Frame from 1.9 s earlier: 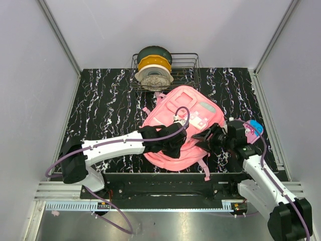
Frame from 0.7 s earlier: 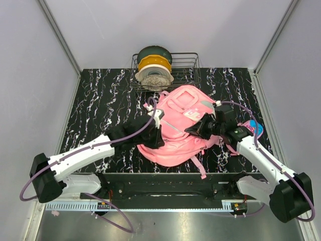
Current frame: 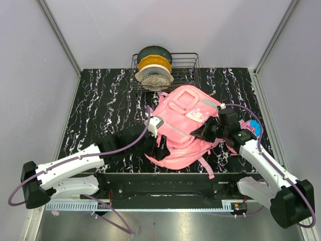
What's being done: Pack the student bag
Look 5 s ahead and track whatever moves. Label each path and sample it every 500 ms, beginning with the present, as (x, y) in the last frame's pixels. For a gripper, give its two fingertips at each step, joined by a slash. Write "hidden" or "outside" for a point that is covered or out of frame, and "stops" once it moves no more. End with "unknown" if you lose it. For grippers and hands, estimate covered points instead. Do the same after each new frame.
pink backpack: (183, 128) (183, 128) (183, 128) (183, 128) (183, 128) (183, 128) (183, 128) (183, 128) (182, 128) (181, 128) (176, 126)
robot's left gripper: (158, 145)/(170, 153) (166, 152)/(176, 160) (172, 154)/(174, 155) (172, 152)/(175, 155) (174, 152)/(176, 153) (174, 151)/(178, 154) (176, 153)/(176, 153) (160, 147)/(160, 147) (145, 131)/(145, 131) (134, 123)/(150, 126) (138, 127)/(154, 130)
robot's right gripper: (193, 134)/(193, 134) (193, 134)/(193, 134) (193, 135)/(193, 135) (193, 135)/(193, 135) (193, 135)/(193, 135) (193, 135)/(193, 135) (193, 135)/(193, 135) (194, 135)/(194, 135) (194, 134)/(194, 134) (192, 134)/(192, 134) (185, 123)/(185, 123)

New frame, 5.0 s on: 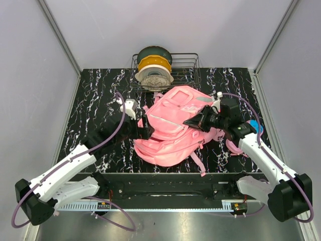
pink backpack: (176, 126) (176, 127) (176, 127) (176, 127) (177, 127) (177, 128) (177, 128) (172, 130) (162, 134) stops
robot's left gripper: (138, 127)/(154, 129) (162, 126)/(174, 141) (172, 128)/(182, 146) (170, 133)/(174, 139) (170, 132)/(173, 136) (167, 131)/(169, 133) (166, 128)/(169, 130) (166, 131)/(169, 133) (165, 135)/(168, 136) (161, 129)/(164, 130) (161, 130)/(163, 131)
robot's right gripper: (185, 124)/(185, 124) (185, 125)/(185, 125) (185, 125)/(185, 125) (185, 125)/(185, 125) (185, 124)/(186, 125) (194, 131)/(201, 135) (190, 135)/(199, 144) (189, 136)/(192, 137) (183, 127)/(186, 128) (199, 122)/(213, 126) (242, 128)/(251, 144)

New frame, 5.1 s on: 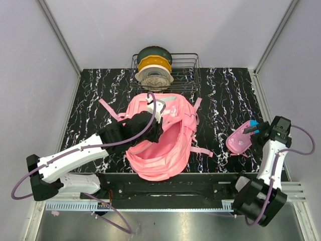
pink and blue pencil case: (244, 137) (244, 132) (243, 127) (240, 125) (231, 125) (221, 126) (205, 129) (203, 128) (205, 127) (198, 134) (186, 143)
robot's left gripper: (160, 130)/(162, 130) (161, 130)/(163, 131) (162, 131)/(164, 132) (163, 131)/(165, 132) (163, 131)/(164, 132) (162, 130)/(164, 131) (163, 130)/(165, 131) (164, 130)/(166, 131) (164, 130)/(166, 131) (163, 126)/(164, 127) (164, 121)/(166, 122)
robot's right gripper: (244, 134)/(251, 150) (241, 140)/(246, 155) (242, 129)/(245, 141) (240, 128)/(242, 134) (237, 127)/(239, 131) (229, 126)/(231, 130) (210, 134)/(212, 136) (203, 130)/(208, 136) (203, 129)/(203, 130) (210, 126)/(210, 127) (186, 152)/(187, 152)

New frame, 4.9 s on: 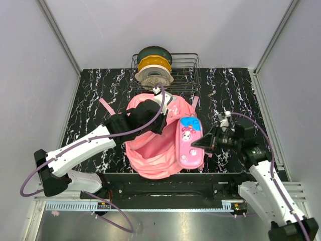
pink and blue pencil case: (190, 143) (169, 142) (162, 130) hidden hidden hidden hidden hidden hidden hidden hidden
robot's left gripper: (164, 122)/(166, 123) (166, 122)/(167, 123) (165, 123)/(167, 124) (163, 121)/(165, 122) (152, 116)/(170, 122) (125, 134)/(143, 134) (123, 143)/(139, 140) (124, 142)/(139, 139) (118, 138)/(134, 135) (124, 142)/(139, 138) (136, 140)/(145, 137)
robot's right gripper: (192, 146)/(192, 146) (169, 148)/(170, 149) (164, 129)/(165, 130) (161, 120)/(167, 128) (182, 129)/(188, 136) (177, 140)/(184, 146) (171, 139)/(177, 143) (171, 134)/(176, 137) (176, 138)/(176, 138) (190, 127)/(190, 127) (194, 129)/(198, 131)

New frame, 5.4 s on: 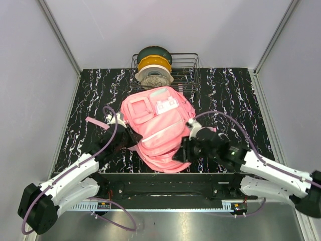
robot's left gripper: (139, 137)/(141, 136) (138, 136)/(140, 136) (138, 136)/(140, 136) (138, 136)/(140, 136) (137, 136)/(140, 135) (137, 135)/(139, 135) (137, 135)/(139, 134) (139, 135)/(141, 134) (134, 134)/(136, 134) (124, 132)/(134, 130) (121, 141)/(133, 136)
robot's right gripper: (173, 157)/(176, 157) (155, 156)/(158, 155) (150, 159)/(154, 157) (151, 158)/(156, 157) (149, 158)/(154, 156) (144, 158)/(147, 157) (144, 157)/(144, 157) (153, 157)/(153, 157) (163, 160)/(163, 160) (178, 153)/(178, 153) (175, 154)/(175, 154)

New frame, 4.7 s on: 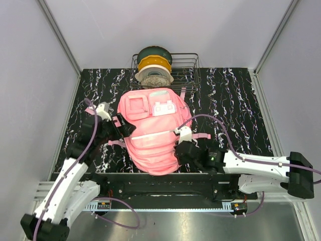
pink backpack: (155, 131) (155, 131) (155, 130) (149, 129) (146, 129) (147, 129) (153, 129) (160, 129) (166, 129) (170, 130) (175, 131)
robot's left gripper: (121, 130)/(135, 126) (125, 152)/(135, 145) (136, 151)/(136, 151) (122, 144)/(122, 144) (119, 144)/(119, 143) (119, 144)/(120, 144) (126, 144)/(126, 144) (148, 146)/(149, 146) (140, 144)/(143, 144) (129, 139)/(144, 138) (136, 130)/(152, 129)
robot's right gripper: (176, 154)/(176, 154) (174, 153)/(174, 153) (174, 152)/(174, 152) (178, 144)/(178, 144) (177, 135)/(177, 135) (176, 121)/(176, 121) (179, 115)/(179, 115) (197, 115)/(197, 115) (194, 117)/(194, 117) (202, 118)/(202, 118) (201, 127)/(210, 130)

